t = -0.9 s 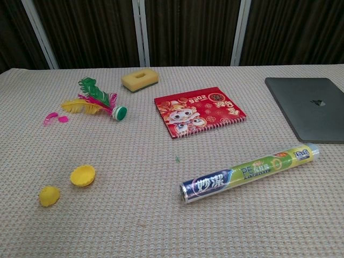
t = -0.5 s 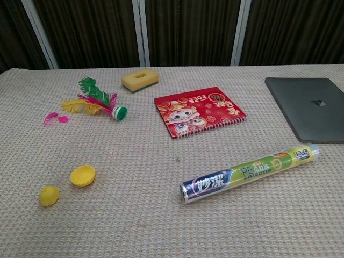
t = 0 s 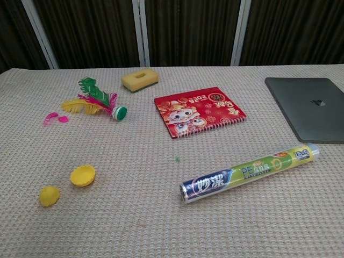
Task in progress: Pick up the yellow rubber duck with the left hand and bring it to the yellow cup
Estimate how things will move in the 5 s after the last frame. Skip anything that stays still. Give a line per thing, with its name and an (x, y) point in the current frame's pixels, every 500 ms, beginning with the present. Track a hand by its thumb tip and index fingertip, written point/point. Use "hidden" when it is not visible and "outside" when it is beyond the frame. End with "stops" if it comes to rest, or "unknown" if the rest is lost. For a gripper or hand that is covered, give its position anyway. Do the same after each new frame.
yellow rubber duck: (49, 196) (49, 196) (50, 196) (51, 197) (51, 197) (51, 197) (51, 197) (50, 198) (47, 199) (46, 202) (46, 204)
left hand: outside (0, 175)/(18, 138) (22, 188)/(46, 157) (39, 201)/(67, 176) (39, 206)/(65, 185) (41, 209)/(68, 190) (36, 206)/(62, 187) (30, 205)/(56, 187) (23, 207)/(50, 189) (23, 205)/(44, 192) (27, 207)/(45, 193)

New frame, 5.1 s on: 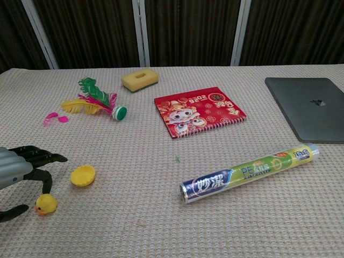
yellow rubber duck: (46, 204) (46, 204) (46, 204) (48, 203) (48, 202) (46, 199) (48, 182) (60, 149) (82, 161) (81, 168) (80, 173)
left hand: (27, 207)/(46, 193) (33, 217)/(57, 196) (32, 214)/(56, 194) (40, 214)/(61, 195) (42, 213)/(61, 196) (38, 207)/(54, 193) (41, 189)/(55, 175) (54, 156)/(66, 144) (76, 169)/(89, 156) (75, 175)/(88, 161) (74, 180)/(86, 166)

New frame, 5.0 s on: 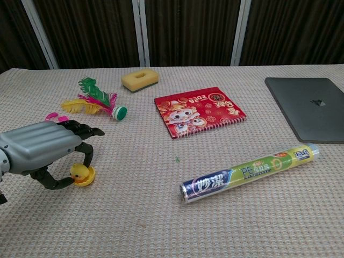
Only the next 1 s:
yellow rubber duck: (80, 173) (89, 166) (83, 173)
yellow cup: (83, 176) (88, 170) (83, 175)
left hand: (74, 180)/(86, 166) (72, 188)/(102, 150) (54, 173)/(91, 127)

